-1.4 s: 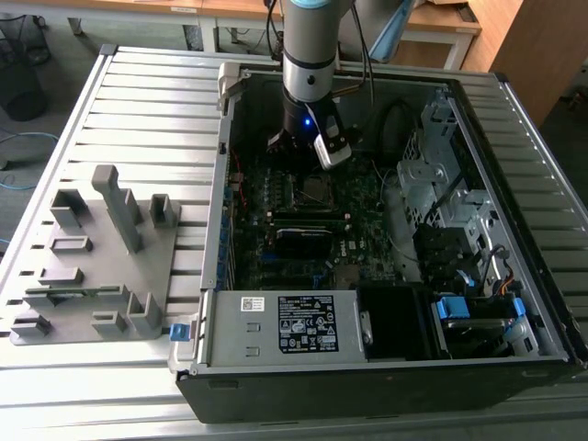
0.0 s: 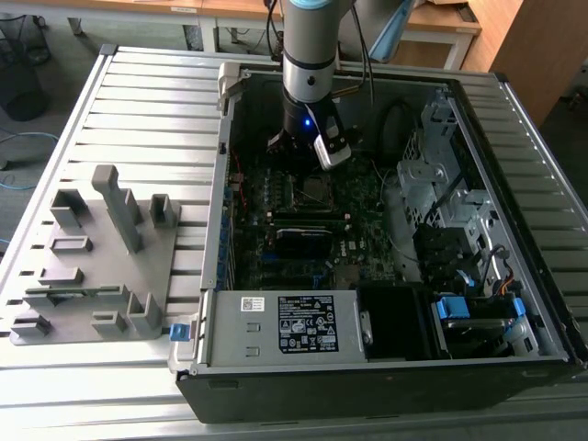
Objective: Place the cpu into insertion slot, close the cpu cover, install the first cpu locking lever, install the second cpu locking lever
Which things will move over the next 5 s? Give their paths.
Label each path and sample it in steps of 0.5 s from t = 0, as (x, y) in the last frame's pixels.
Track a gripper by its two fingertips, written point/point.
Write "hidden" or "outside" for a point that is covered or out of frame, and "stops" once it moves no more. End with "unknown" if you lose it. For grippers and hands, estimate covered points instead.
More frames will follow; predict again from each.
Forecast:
black robot gripper: (298, 190)/(302, 190) (298, 190)/(302, 190) (298, 189)/(302, 189) (298, 189)/(302, 189) (298, 188)/(302, 188) (298, 188)/(303, 188) (299, 187)/(304, 187) (300, 187)/(305, 187) (303, 187)/(307, 187) (308, 187)/(313, 187) (311, 187)/(316, 187)

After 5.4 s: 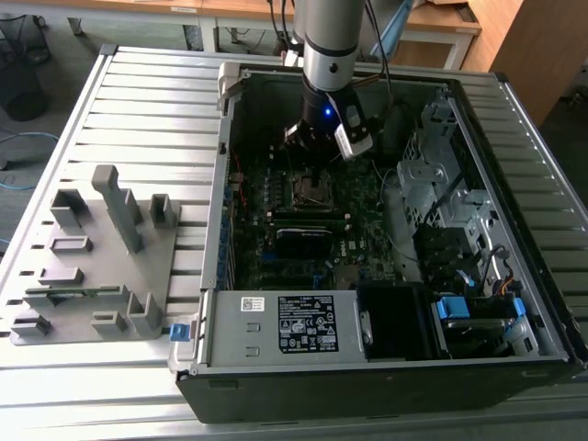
black robot gripper: (312, 187)/(317, 187) (312, 187)/(317, 187) (312, 187)/(317, 187) (312, 186)/(317, 186) (312, 183)/(317, 183) (313, 180)/(317, 180) (313, 176)/(318, 176) stops

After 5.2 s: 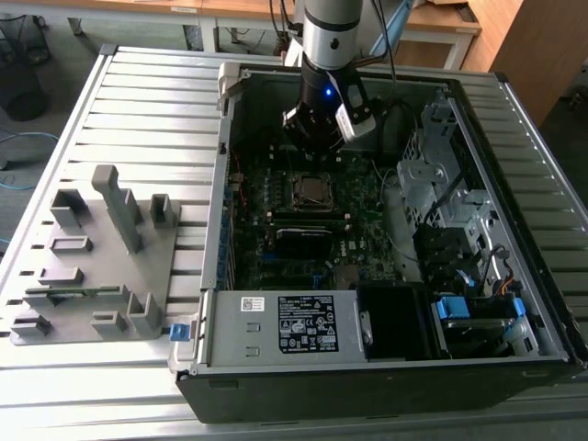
black robot gripper: (311, 173)/(316, 173) (308, 172)/(312, 172) (306, 171)/(310, 171) (305, 171)/(310, 171) (305, 170)/(310, 170) (304, 170)/(308, 170) (301, 170)/(306, 170) (293, 170)/(298, 170) (286, 170)/(290, 170) stops

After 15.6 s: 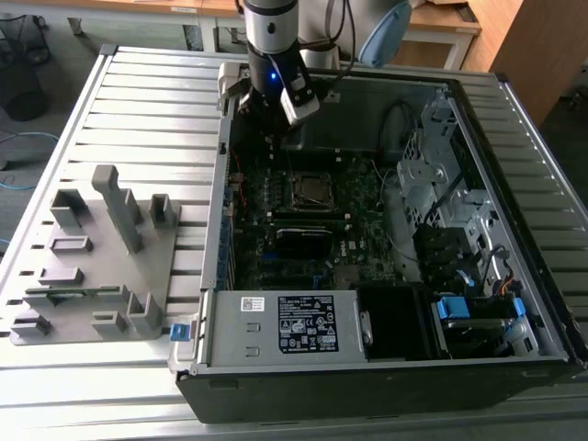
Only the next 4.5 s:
metal CPU locking lever: (288, 161) (288, 161) (288, 161) (289, 159) (291, 158) (293, 158) (296, 158) (300, 160) (305, 162) (308, 163)
black robot gripper: (274, 152)/(278, 152) (274, 152)/(279, 152) (275, 152)/(279, 152) (278, 152)/(283, 152) (282, 152)/(287, 152) (286, 153)/(291, 153) (290, 153)/(295, 153) stops

